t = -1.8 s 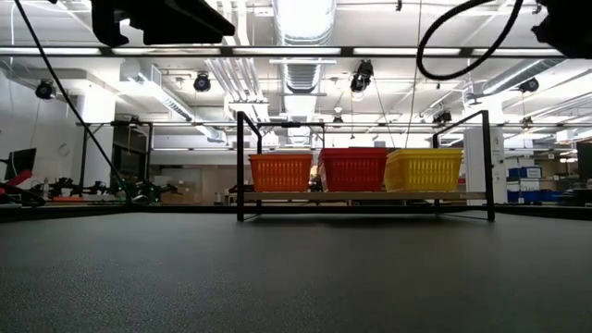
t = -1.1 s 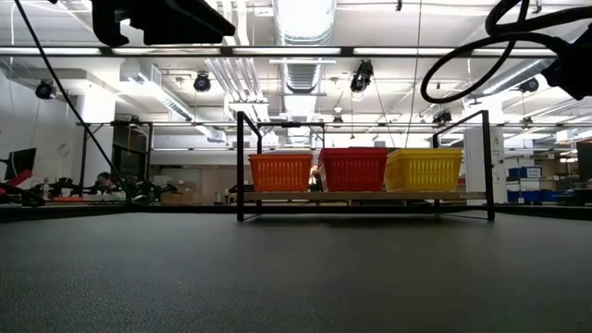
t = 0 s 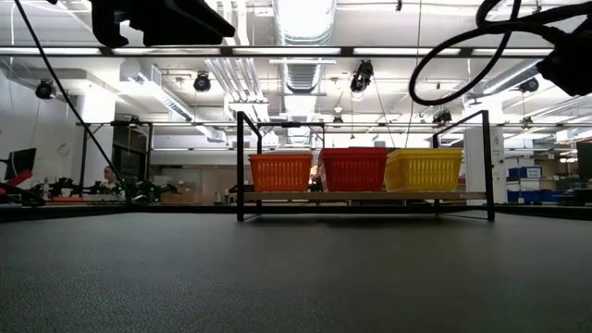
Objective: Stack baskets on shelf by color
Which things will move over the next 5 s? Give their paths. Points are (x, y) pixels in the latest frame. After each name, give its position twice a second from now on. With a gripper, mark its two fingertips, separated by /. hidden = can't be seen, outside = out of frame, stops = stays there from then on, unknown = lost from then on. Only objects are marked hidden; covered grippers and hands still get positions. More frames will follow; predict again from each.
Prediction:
orange plastic basket: hidden (578, 192) (540, 162) (468, 135) (395, 134) (323, 133) (287, 133) (285, 135) stops
left gripper: (232, 33)/(234, 30) (232, 33)/(234, 30) (234, 27)/(236, 24) (234, 23)/(236, 18) (229, 25)/(232, 17) (225, 26)/(228, 16) (234, 37)/(238, 27) (254, 56)/(260, 48) (274, 74)/(281, 69) (287, 97)/(295, 92) (296, 124)/(301, 118)
right gripper: outside outside (550, 86)/(558, 83) (504, 89)/(510, 87) (416, 95)/(422, 95) (328, 101)/(333, 102) (304, 96)/(308, 98) (335, 81)/(338, 85) (366, 67)/(368, 71) (380, 65)/(382, 69) (380, 73)/(382, 78)

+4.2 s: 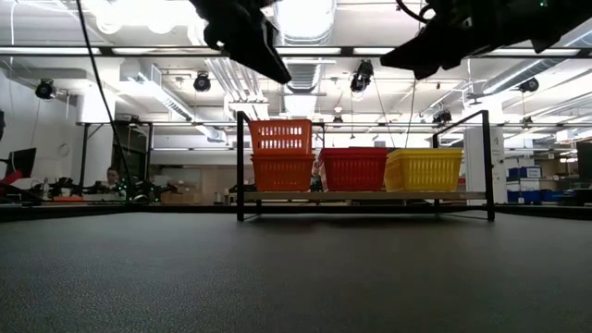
orange plastic basket: (281, 138) (281, 138) (281, 138) (282, 134) (282, 132) (281, 139) (287, 148) (288, 150) (288, 150) (289, 147) (290, 144)
left gripper: (283, 83)/(291, 79) (291, 110)/(297, 105) (300, 136)/(303, 130) (300, 129)/(303, 125) (300, 124)/(303, 121) (299, 127)/(302, 124) (302, 127)/(306, 123) (308, 107)/(311, 104) (299, 123)/(303, 119) (297, 127)/(301, 124) (298, 127)/(301, 124)
right gripper: (380, 60)/(382, 65) (380, 68)/(382, 73) (380, 77)/(382, 81) (380, 77)/(382, 81) (380, 77)/(382, 81) (380, 77)/(382, 81) (380, 77)/(382, 81) (382, 81)/(384, 86) stops

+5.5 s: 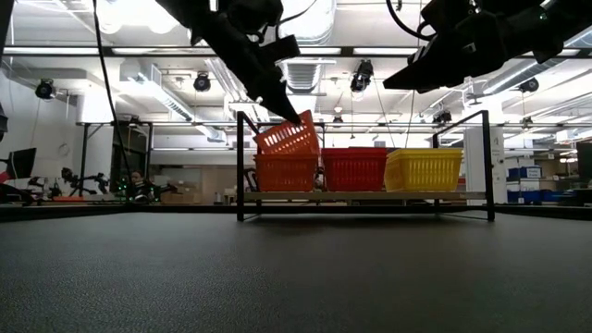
orange plastic basket: (289, 139) (283, 139) (285, 156) (285, 163) (286, 166) (286, 166) (285, 166) (285, 166) (289, 160) (283, 162) (278, 166)
left gripper: (298, 125)/(301, 122) (293, 126)/(296, 123) (296, 134)/(300, 130) (316, 110)/(319, 107) (318, 82)/(321, 79) (287, 48)/(290, 43) (263, 25)/(265, 21) (257, 24)/(259, 18) (257, 31)/(259, 24) (257, 33)/(259, 25) (247, 53)/(250, 48)
right gripper: (383, 83)/(385, 88) (383, 83)/(385, 88) (383, 84)/(385, 89) (384, 88)/(385, 93) (363, 98)/(365, 102) (311, 113)/(314, 117) (282, 138)/(285, 141) (279, 141)/(282, 144) (291, 147)/(295, 150) (316, 140)/(320, 143) (353, 110)/(357, 113)

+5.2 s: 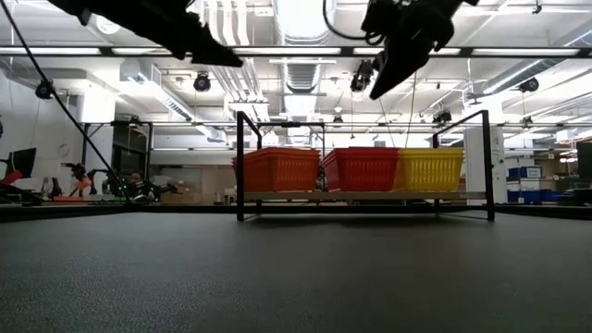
left gripper: (240, 67)/(243, 63) (219, 128)/(222, 125) (225, 166)/(228, 164) (239, 162)/(241, 159) (239, 163)/(241, 161) (243, 158)/(246, 155) (244, 156)/(247, 154) (245, 157)/(248, 154) (246, 156)/(248, 154) (244, 147)/(246, 144) (242, 139)/(244, 135)
right gripper: (370, 96)/(374, 100) (376, 90)/(380, 94) (375, 92)/(378, 96) (355, 89)/(358, 93) (310, 120)/(314, 123) (282, 147)/(285, 150) (284, 155)/(288, 157) (292, 153)/(296, 155) (277, 148)/(281, 150) (285, 138)/(288, 141) (292, 129)/(296, 131)

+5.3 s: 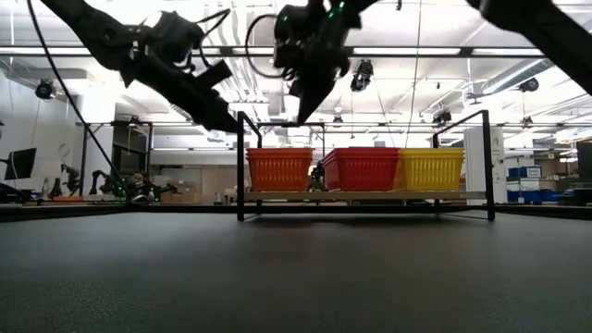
left gripper: (240, 133)/(243, 130) (245, 128)/(248, 123) (245, 128)/(249, 123) (245, 119)/(248, 115) (192, 72)/(195, 67) (181, 53)/(184, 47) (216, 88)/(220, 84) (244, 116)/(246, 111) (251, 136)/(252, 131) (199, 110)/(201, 106) (174, 90)/(176, 84)
right gripper: (297, 123)/(301, 126) (352, 147)/(357, 148) (338, 150)/(343, 152) (329, 133)/(333, 135) (375, 80)/(378, 85) (380, 66)/(383, 72) (367, 91)/(369, 96) (351, 119)/(355, 124) (351, 125)/(355, 130) (378, 119)/(381, 124) (422, 99)/(425, 104)

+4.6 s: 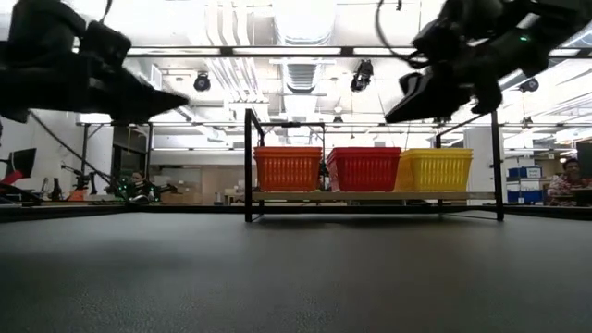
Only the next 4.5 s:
left gripper: (186, 103)/(189, 99) (171, 87)/(173, 80) (167, 78)/(170, 71) (172, 94)/(174, 90) (174, 125)/(176, 120) (169, 166)/(172, 163) (157, 206)/(161, 203) (152, 223)/(156, 218) (163, 214)/(167, 209) (163, 215)/(167, 210)
right gripper: (385, 117)/(388, 122) (431, 94)/(434, 100) (462, 59)/(466, 64) (472, 56)/(475, 61) (469, 55)/(472, 60) stops

